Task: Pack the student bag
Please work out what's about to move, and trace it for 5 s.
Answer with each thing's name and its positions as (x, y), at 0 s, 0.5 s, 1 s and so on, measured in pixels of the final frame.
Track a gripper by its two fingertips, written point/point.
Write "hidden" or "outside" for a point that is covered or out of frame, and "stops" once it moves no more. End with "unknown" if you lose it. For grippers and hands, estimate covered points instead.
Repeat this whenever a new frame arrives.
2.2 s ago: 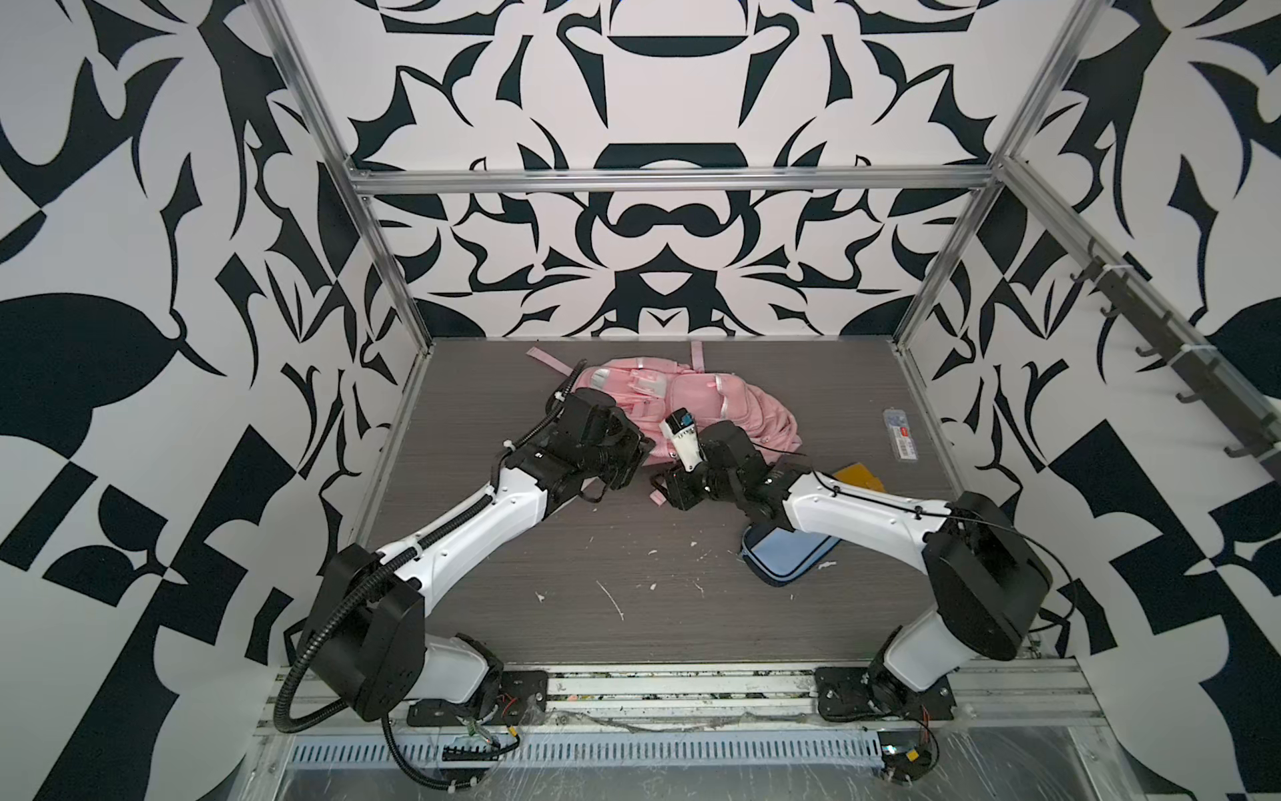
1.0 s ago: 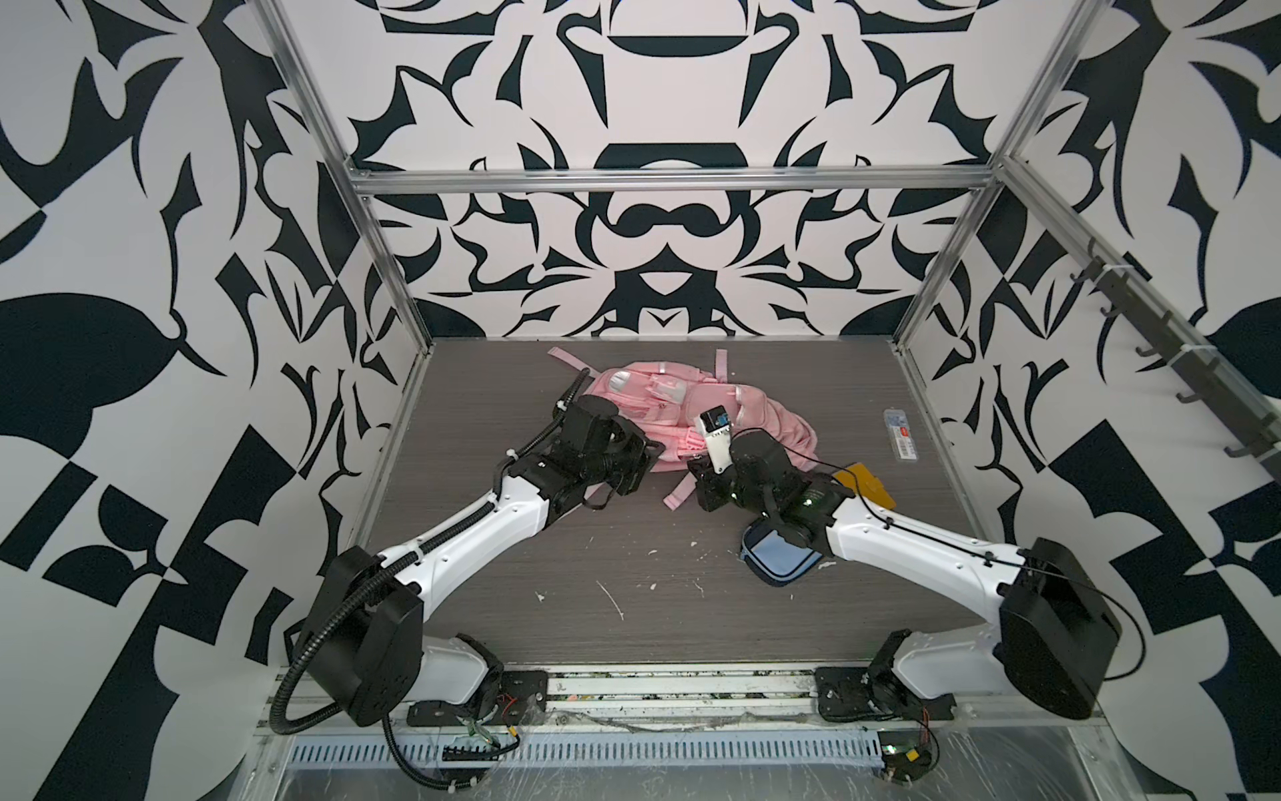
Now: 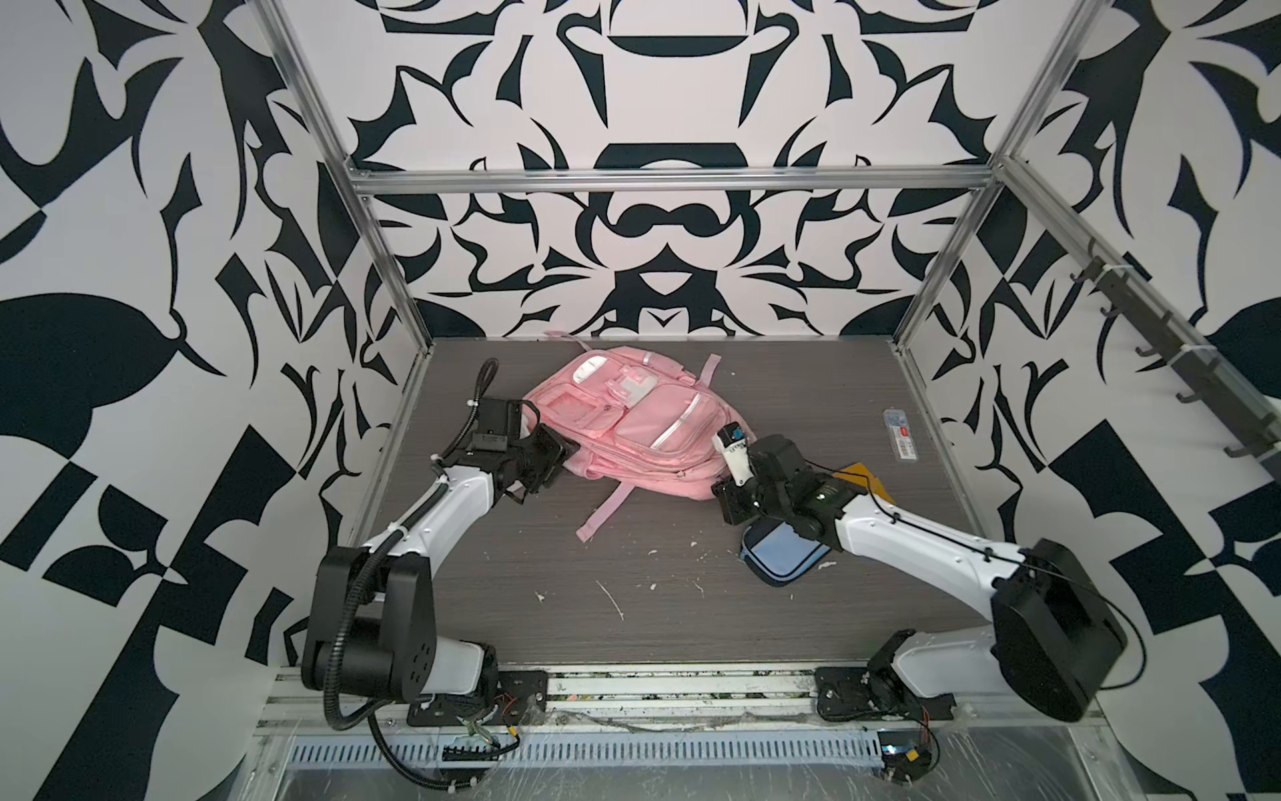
pink backpack: (638, 423) (622, 427) (607, 432) (602, 438) (596, 445) (586, 443) (575, 449) (572, 451) (576, 452) (583, 456) (586, 459)
robot's left gripper: (567, 461)/(577, 445) (566, 520)/(596, 488) (600, 514)/(613, 495) (600, 502)/(603, 499) (573, 502)/(575, 499) (536, 507)/(565, 479) (564, 562)/(599, 525) (582, 537)/(588, 529) (580, 522)/(581, 521) (570, 526)/(571, 525) (562, 537)/(563, 536)
robot's right gripper: (714, 488)/(716, 488) (648, 505)/(649, 503) (633, 526)/(635, 525) (647, 528)/(648, 527) (691, 510)/(693, 510) (686, 502)/(687, 501) (645, 524)/(646, 523) (643, 531)/(644, 530) (672, 505)/(674, 504) (701, 476)/(702, 475) (703, 460)/(704, 459)

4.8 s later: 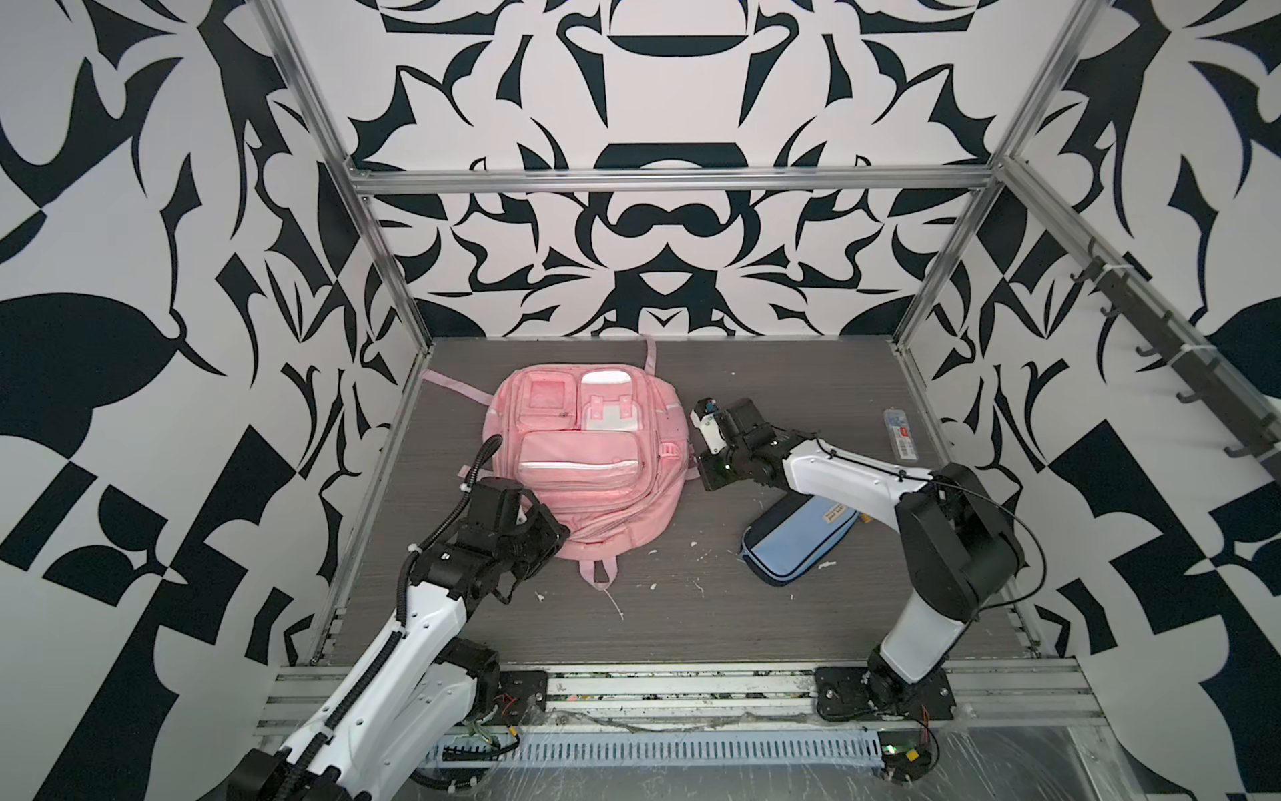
pink backpack: (586, 459) (586, 461) (586, 467) (586, 467) (586, 467) (586, 467) (583, 462) (578, 473) (575, 489) stops
robot's left gripper: (565, 533)/(566, 531) (562, 539)/(563, 538) (552, 539)/(576, 525) (591, 474)/(623, 482) (597, 478)/(632, 505) (584, 485)/(612, 514) (596, 495)/(597, 496) (600, 497)/(601, 499) (597, 509)/(598, 510) stops
robot's right gripper: (704, 465)/(705, 465) (701, 461)/(703, 460) (705, 472)/(728, 457) (709, 478)/(737, 460) (714, 474)/(744, 456) (714, 469)/(745, 454) (715, 456)/(744, 444) (690, 471)/(708, 448) (664, 482)/(671, 460) (659, 490)/(664, 473) (659, 482)/(659, 481)

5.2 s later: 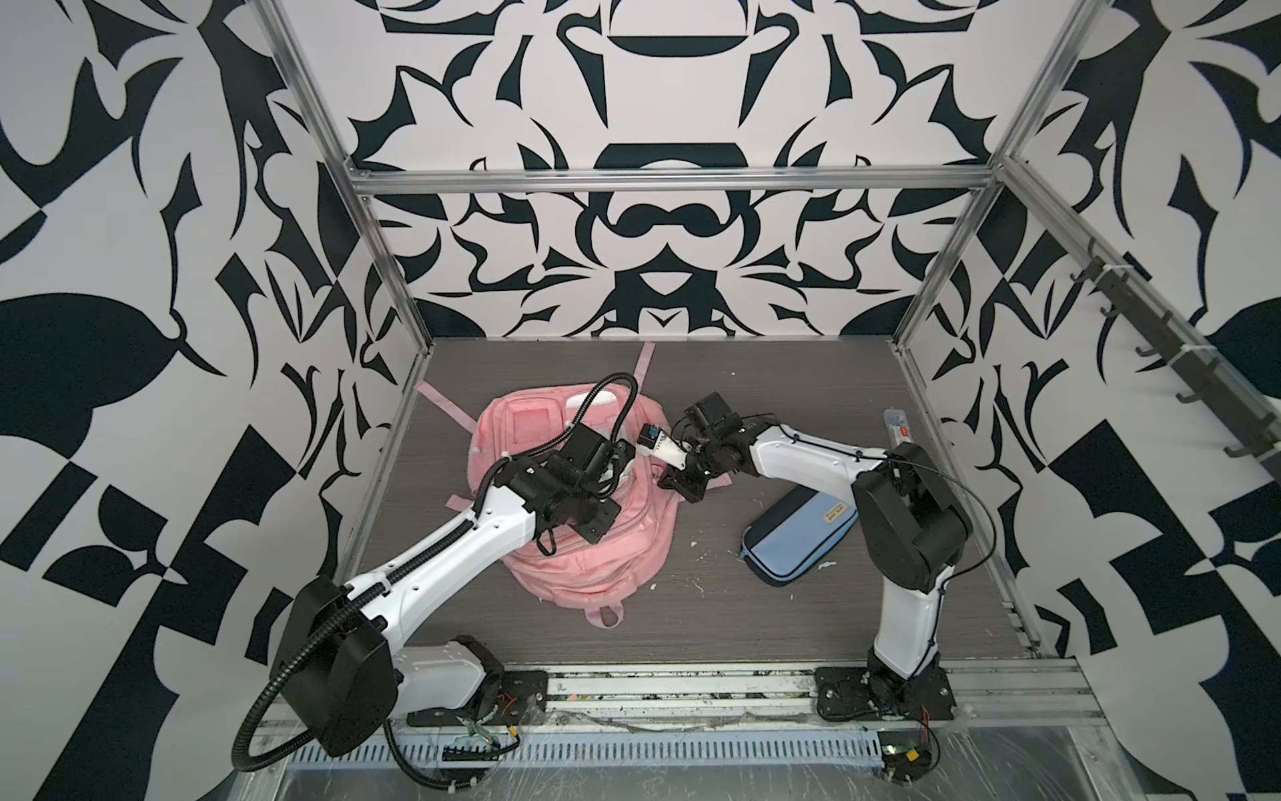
pink backpack: (574, 493) (581, 496) (582, 487) (585, 479) (590, 474) (595, 468) (588, 463) stops
robot's left gripper: (601, 511)/(603, 513) (614, 516)/(616, 517) (619, 498)/(621, 498) (626, 471)/(628, 471) (630, 430)/(631, 429) (629, 421)/(630, 419) (624, 422)/(625, 420) (620, 416)/(621, 414) (638, 415)/(640, 413) (648, 410)/(649, 409) (651, 431)/(652, 429)
robot's right gripper: (661, 485)/(661, 483) (673, 507)/(674, 506) (662, 520)/(663, 518) (652, 507)/(652, 505) (625, 537)/(625, 535) (593, 536)/(593, 534) (560, 523)/(561, 522) (564, 520)/(565, 518) (582, 517)/(583, 516) (585, 514)/(586, 513) (571, 526)/(572, 525)

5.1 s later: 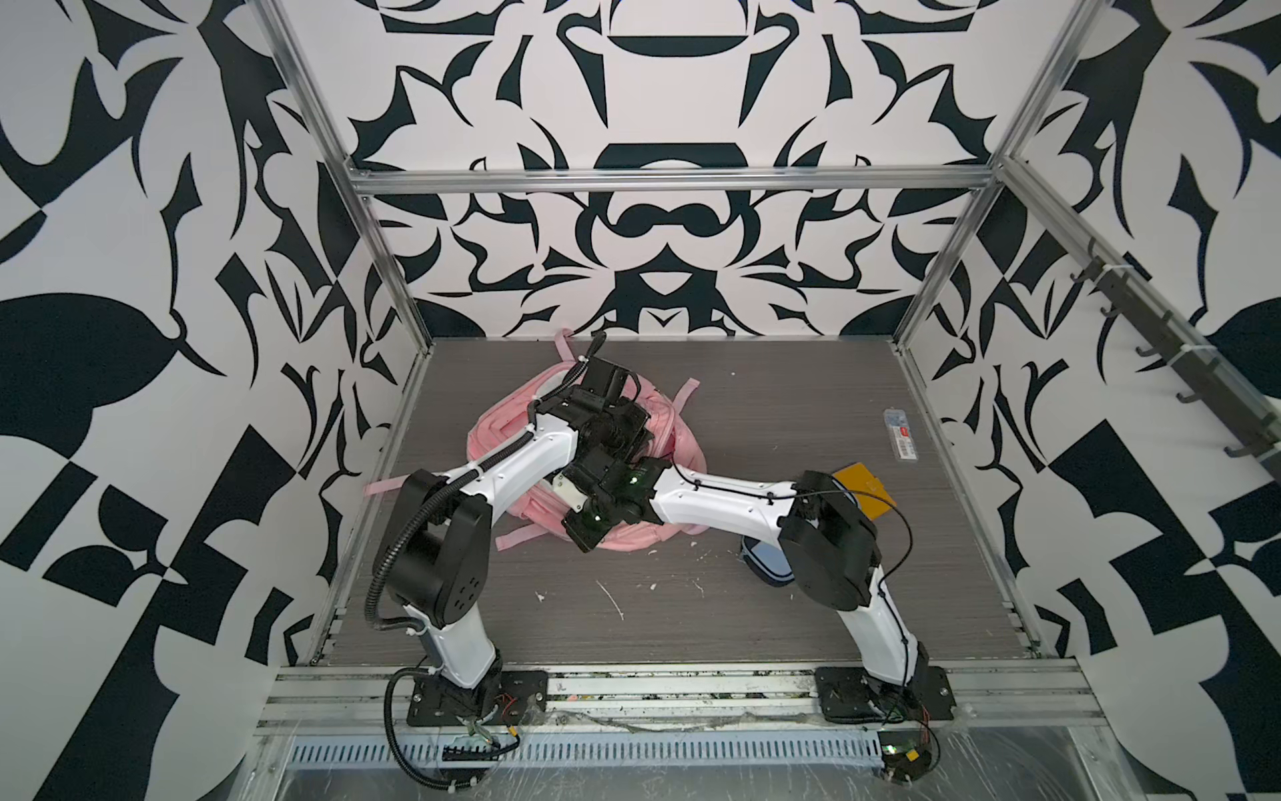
pink backpack: (586, 457) (580, 445) (614, 457) (608, 457) (608, 457) (608, 463) stops
blue pencil case: (799, 529) (799, 529) (799, 529) (799, 529) (799, 529) (798, 529) (796, 529) (795, 531) (792, 522) (789, 507) (761, 488)
robot's left gripper: (652, 437)/(653, 435) (640, 404)/(641, 402) (654, 408)/(655, 407) (630, 400)/(632, 398) (631, 404)/(632, 403) (632, 412)/(634, 411) (636, 421)/(637, 420) (638, 419)/(640, 417) (640, 415)/(641, 413) stops
robot's right gripper: (569, 528)/(570, 527) (547, 499)/(552, 494) (595, 531)/(608, 515) (744, 460)/(773, 457) (807, 528)/(837, 549) (807, 540)/(833, 566) (808, 548)/(823, 564) (815, 551)/(816, 552) (816, 533)/(817, 534) (814, 518)/(816, 518) (799, 498)/(801, 498)

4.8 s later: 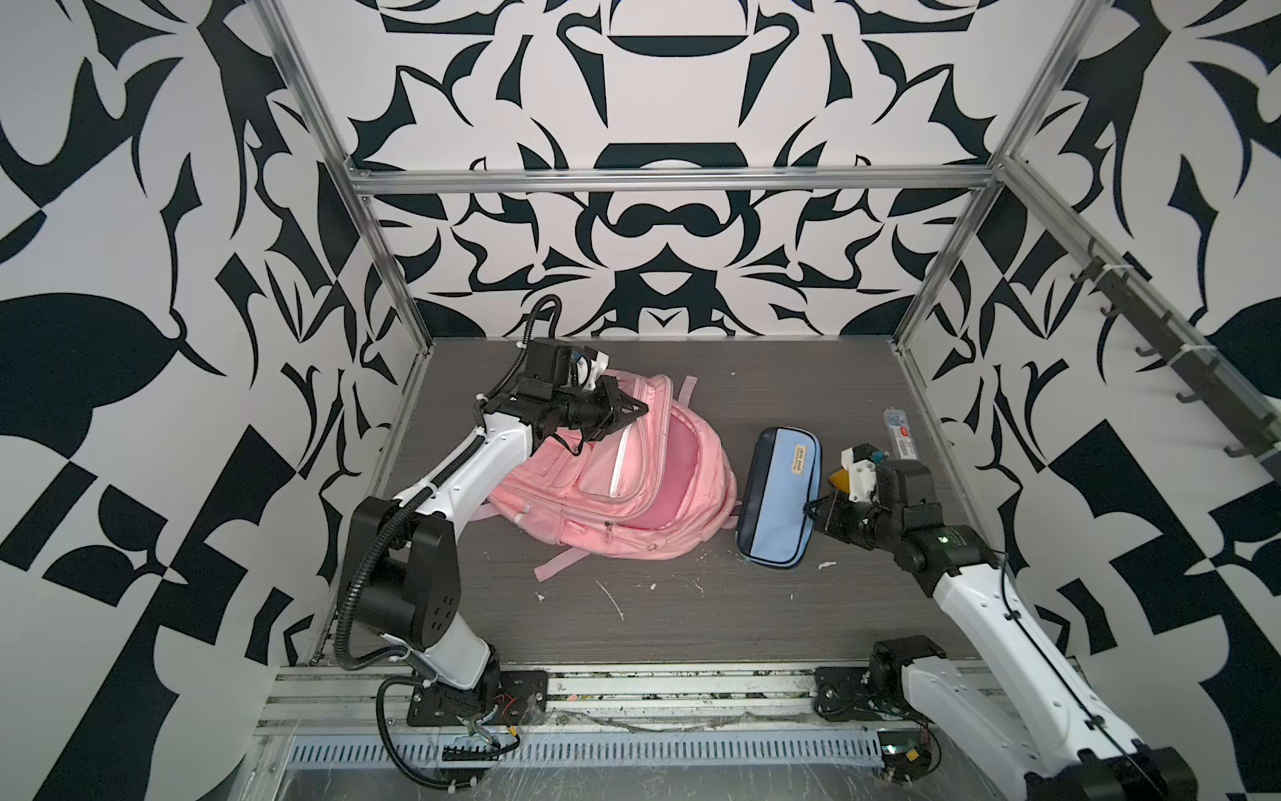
pink backpack: (614, 471) (613, 471) (619, 469) (628, 464) (627, 467) (625, 462) (621, 459) (621, 457) (626, 463) (631, 470) (639, 481)
blue pencil case: (779, 497) (736, 475) (694, 451) hidden hidden hidden hidden hidden hidden hidden hidden
robot's left gripper: (647, 411)/(648, 410) (648, 407)/(649, 406) (650, 406)/(652, 405) (655, 394)/(656, 393) (666, 399)/(667, 397) (673, 391)/(674, 389) (675, 389)/(676, 387) (674, 385)/(675, 384) (672, 392)/(673, 390) (668, 390)/(668, 389) (666, 402)/(667, 401)
robot's right gripper: (806, 507)/(807, 508) (772, 484)/(774, 485) (714, 454)/(715, 454) (675, 447)/(676, 447) (642, 462)/(643, 462) (613, 452)/(614, 452) (601, 447)/(602, 448) (600, 448)/(602, 449) (606, 463)/(622, 470) (622, 472)/(652, 481) (662, 463)/(692, 474)

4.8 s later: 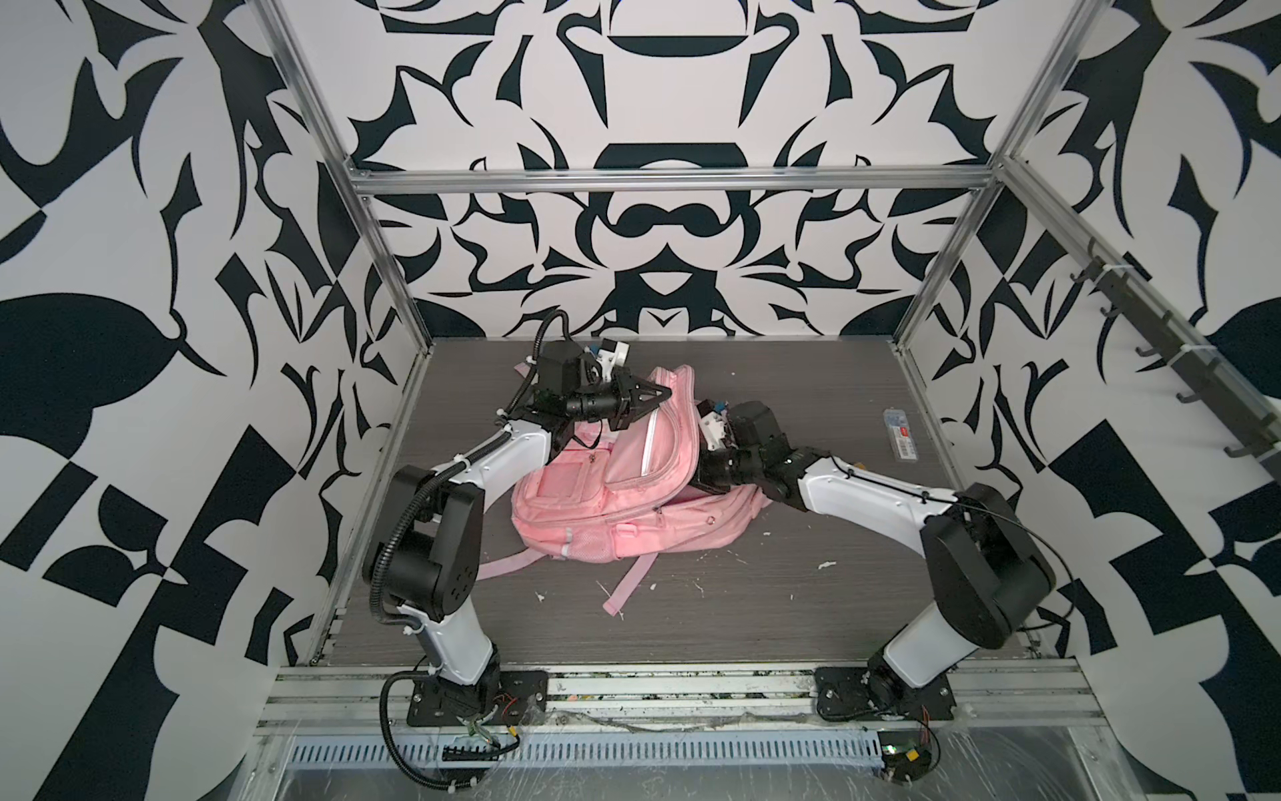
pink backpack: (634, 475) (644, 489) (640, 499) (631, 501) (631, 499) (629, 492) (624, 483) (621, 477) (651, 468) (669, 463) (663, 464)
robot's left gripper: (668, 394)/(668, 393) (675, 411)/(676, 409) (682, 423)/(685, 420) (643, 454)/(672, 434) (584, 566)/(624, 533) (590, 560)/(626, 524) (589, 549)/(623, 514) (588, 547)/(620, 512) (563, 522)/(590, 486) (588, 507)/(626, 477) (601, 543)/(641, 512)
robot's right gripper: (647, 467)/(677, 477) (685, 452)/(718, 462) (737, 438)/(778, 449) (739, 464)/(780, 466) (688, 562)/(717, 533) (685, 542)/(701, 530) (675, 530)/(700, 513) (697, 513)/(698, 513) (734, 512)/(736, 511) (716, 508)/(717, 507) (695, 512)/(697, 511)

